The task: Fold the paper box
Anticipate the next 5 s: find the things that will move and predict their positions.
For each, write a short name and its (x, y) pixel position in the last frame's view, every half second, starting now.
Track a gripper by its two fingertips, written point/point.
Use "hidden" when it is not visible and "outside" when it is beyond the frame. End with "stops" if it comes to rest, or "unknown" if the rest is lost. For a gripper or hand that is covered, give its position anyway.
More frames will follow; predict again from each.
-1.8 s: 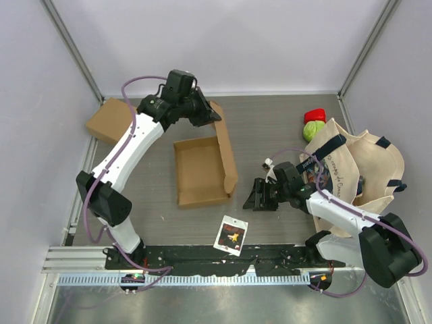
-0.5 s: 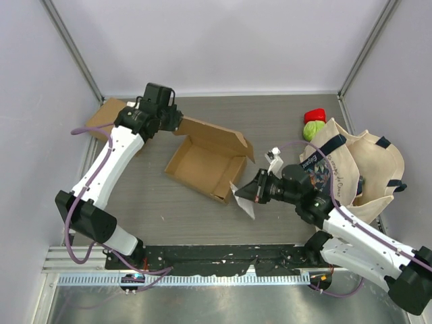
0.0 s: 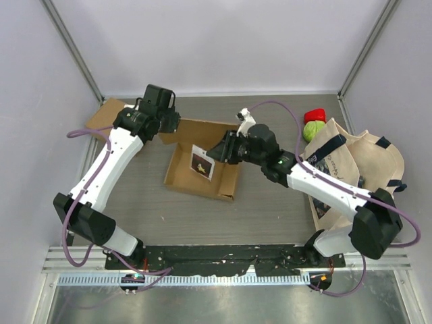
brown cardboard folding box: (203, 157) (203, 159) (202, 161) (202, 142) (204, 142) (206, 143) (204, 142) (199, 141) (196, 140) (196, 142) (196, 144)
small white packet with yellow figure: (203, 163) (188, 167) (188, 169) (189, 169) (191, 169) (194, 170) (194, 170) (192, 170) (191, 171) stops
robot's left gripper: (179, 118)/(179, 118) (178, 120)/(178, 120) (171, 132)/(177, 107) (156, 161)/(178, 152) (159, 167)/(179, 161) (173, 177)/(179, 175) (175, 181)/(178, 180) (173, 184)/(174, 184) (173, 186)/(174, 186) stops
robot's right gripper: (208, 154)/(214, 154) (246, 159)/(262, 156) (242, 145)/(251, 143) (242, 131)/(253, 132) (249, 144)/(262, 144) (229, 173)/(242, 174) (235, 172)/(245, 171) (238, 172)/(239, 172) (238, 176)/(242, 175) (232, 166)/(241, 164) (234, 165)/(241, 163)

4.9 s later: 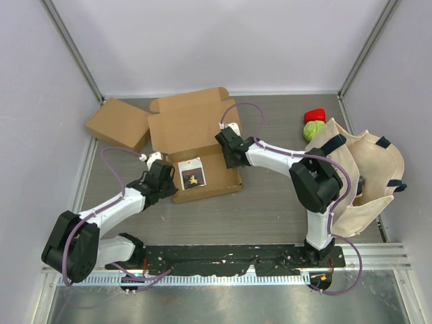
brown cardboard folding box: (196, 144) (197, 145) (197, 146) (200, 148) (208, 152) (210, 153) (211, 153) (212, 149) (217, 147) stops
small white packet with yellow figure: (192, 173) (192, 174) (193, 175) (195, 177) (202, 180) (204, 181) (204, 181) (203, 179) (206, 179) stops
robot's left gripper: (172, 188)/(173, 187) (173, 190)/(174, 190) (173, 191)/(174, 191) (171, 187)/(180, 184) (166, 175)/(186, 167) (162, 147)/(179, 135) (163, 131)/(174, 122) (174, 122)/(176, 121) (179, 113)/(179, 113) (179, 117)/(180, 117) (177, 118)/(180, 117)
robot's right gripper: (232, 163)/(240, 161) (241, 170)/(242, 170) (235, 176)/(242, 174) (240, 178)/(244, 177) (251, 185)/(253, 184) (247, 177)/(257, 176) (252, 164)/(262, 164) (249, 146)/(260, 147) (255, 106)/(271, 106) (251, 98)/(266, 95) (250, 105)/(251, 104)

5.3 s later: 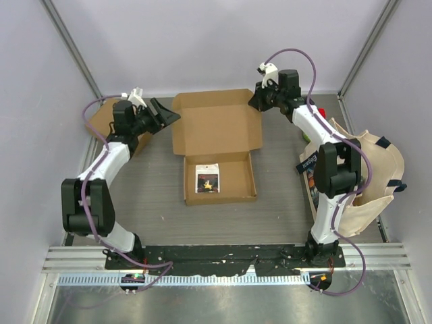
brown cardboard folding box: (218, 145) (214, 149) (218, 147) (225, 155) (225, 155) (222, 148) (221, 142) (219, 140) (216, 139) (213, 144) (213, 155)
small white packet with yellow figure: (207, 178) (206, 180) (210, 167) (212, 164) (212, 165) (212, 165) (211, 165) (210, 166) (207, 166) (202, 165) (202, 168)
robot's left gripper: (170, 122)/(179, 115) (175, 77)/(185, 71) (209, 103)/(217, 99) (219, 133)/(228, 131) (168, 130)/(187, 128) (171, 154)/(189, 152) (174, 140)/(187, 138) (181, 139)/(183, 139) (180, 135)/(180, 135) (182, 134)/(182, 134) (181, 141)/(182, 141)
robot's right gripper: (250, 103)/(250, 103) (251, 110)/(251, 109) (251, 100)/(252, 99) (258, 122)/(270, 114) (253, 118)/(266, 112) (247, 107)/(260, 101) (247, 114)/(259, 107) (256, 113)/(264, 106) (246, 120)/(246, 120) (248, 128)/(248, 128) (248, 142)/(248, 142)

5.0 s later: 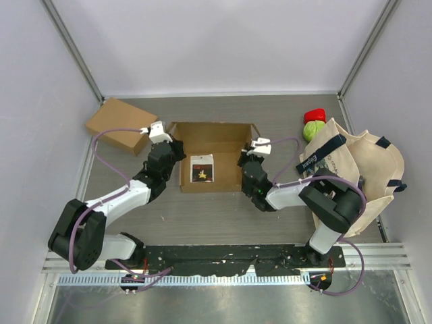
brown cardboard folding box: (213, 156) (213, 163) (211, 165) (209, 168) (212, 172) (219, 173) (226, 174) (228, 177) (231, 176) (233, 175) (235, 174)
robot's left gripper: (181, 142)/(182, 142) (180, 148)/(181, 148) (180, 149)/(180, 149) (179, 149)/(180, 149) (162, 165)/(174, 158) (174, 164)/(184, 160) (198, 180)/(206, 177) (199, 180)/(207, 178) (181, 168)/(194, 162) (185, 177)/(197, 167) (196, 181)/(207, 171)
robot's right gripper: (248, 144)/(248, 144) (240, 172)/(255, 171) (238, 154)/(258, 148) (214, 147)/(222, 134) (213, 161)/(218, 152) (211, 196)/(222, 183) (227, 184)/(237, 182) (246, 179)/(250, 179) (252, 178)/(263, 180) (262, 176)/(265, 177) (269, 175)/(271, 176)

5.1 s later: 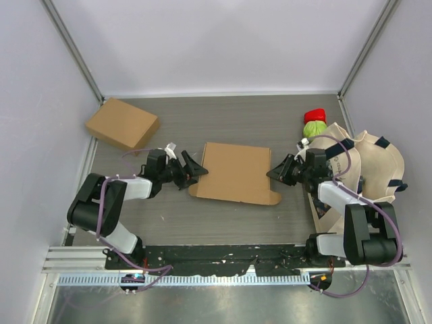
brown cardboard folding box: (236, 173) (236, 172) (239, 170) (236, 169) (226, 182) (227, 180) (228, 178) (231, 175) (234, 166) stops
robot's left gripper: (197, 181)/(207, 171) (201, 180)/(211, 170) (209, 178)/(214, 170) (204, 181)/(207, 170) (194, 197)/(197, 182) (195, 198)/(198, 183) (197, 194)/(199, 178) (185, 188)/(189, 166) (164, 153)/(176, 150) (179, 153)/(192, 154) (194, 147)/(198, 147)
robot's right gripper: (269, 175)/(271, 176) (271, 175)/(273, 176) (271, 173)/(274, 174) (233, 168)/(249, 156) (213, 200)/(221, 176) (217, 199)/(221, 176) (221, 193)/(224, 172) (222, 186)/(225, 167) (226, 174)/(232, 157) (225, 171)/(231, 154) (225, 170)/(231, 153)

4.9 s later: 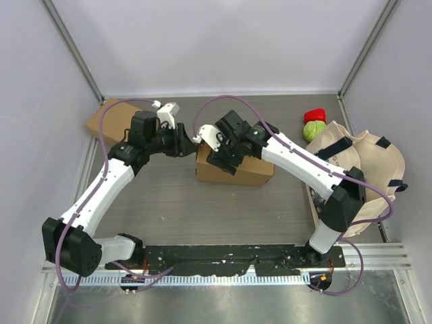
brown cardboard folding box: (234, 164) (235, 165) (236, 166) (237, 167) (239, 168) (240, 170) (238, 172) (239, 172) (236, 171) stops
robot's left gripper: (191, 147)/(197, 148) (199, 147)/(199, 147) (200, 146)/(200, 146) (200, 149)/(200, 149) (202, 151)/(202, 151) (199, 153)/(199, 153) stops
robot's right gripper: (225, 170)/(231, 154) (225, 170)/(231, 153) (225, 170)/(232, 153) (226, 167)/(235, 151) (244, 149)/(265, 142) (272, 157)/(288, 153) (277, 156)/(288, 154) (279, 161)/(280, 161) (275, 164)/(275, 164) stops

